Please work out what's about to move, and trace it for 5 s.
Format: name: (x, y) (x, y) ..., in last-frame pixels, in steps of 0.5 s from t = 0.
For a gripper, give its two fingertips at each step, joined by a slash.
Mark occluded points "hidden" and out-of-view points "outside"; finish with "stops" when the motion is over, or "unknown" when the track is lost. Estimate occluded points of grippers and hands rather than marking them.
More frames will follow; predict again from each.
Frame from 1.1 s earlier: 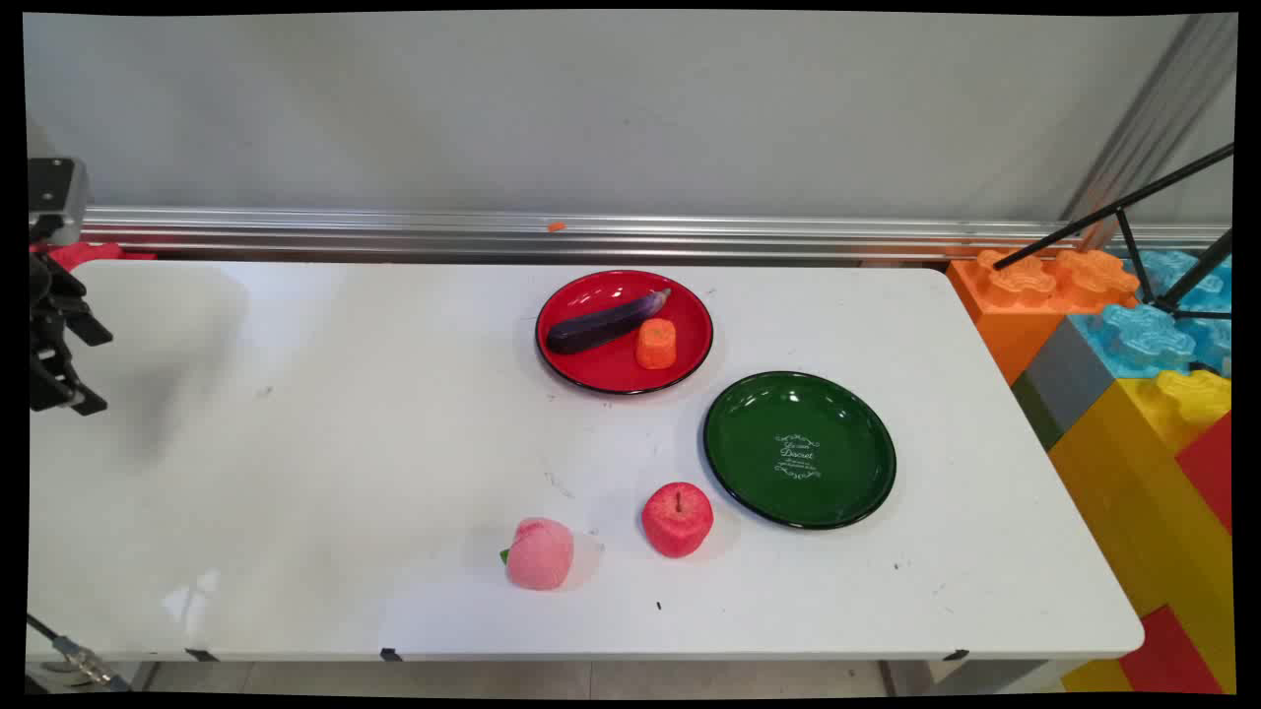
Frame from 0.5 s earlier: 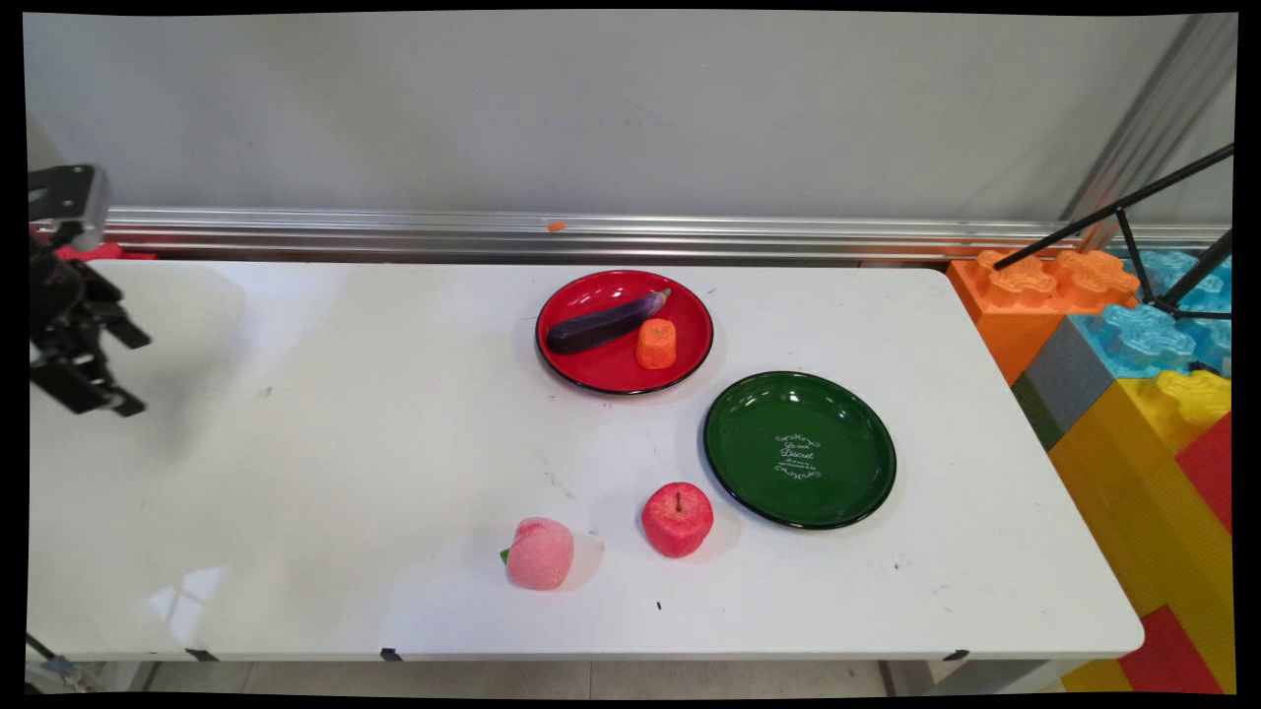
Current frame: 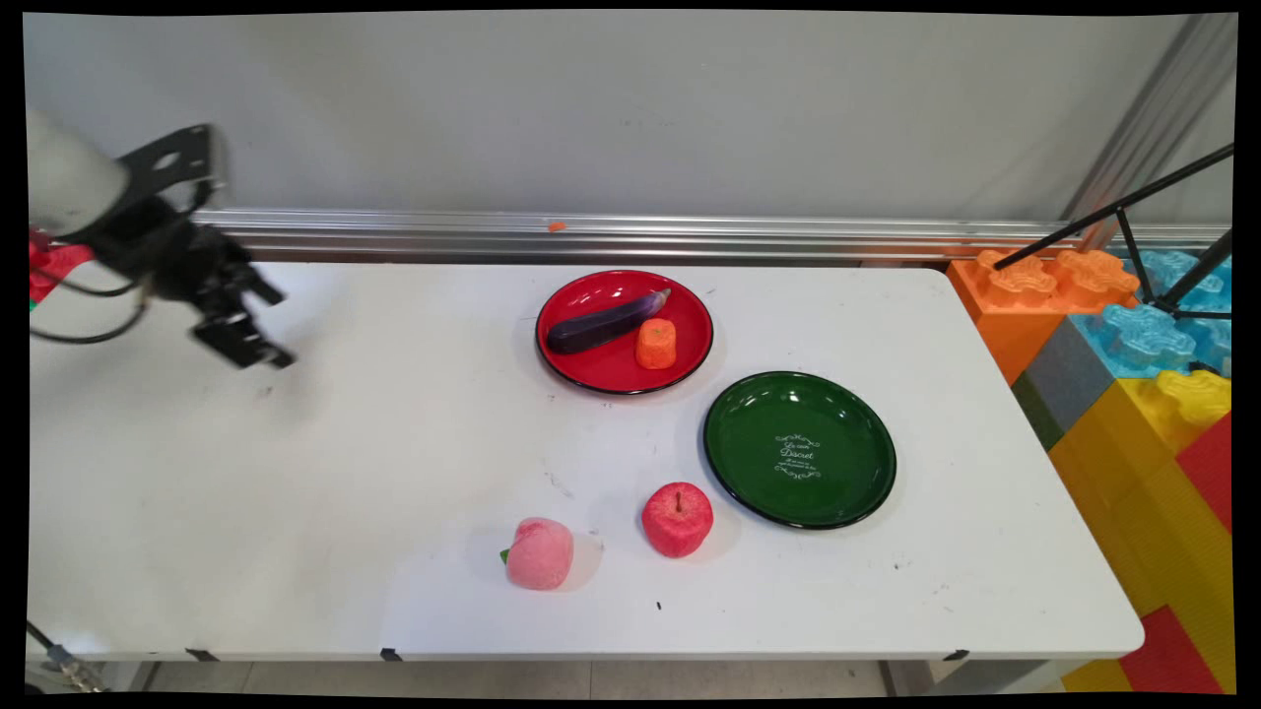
purple eggplant: (605, 323) (605, 323) (605, 323) (605, 323) (605, 323) (607, 320) (612, 312) (632, 279) (652, 272) (630, 344) (590, 384)
black robot gripper: (280, 299)/(292, 360) (417, 303)/(431, 332) (540, 307)/(556, 309) (572, 319)/(586, 326) (579, 325)/(595, 347) (583, 320)/(595, 338) (590, 311)/(598, 326) (609, 281)/(619, 293) (633, 280)/(646, 291) (597, 350)/(607, 367) (552, 385)/(560, 406)

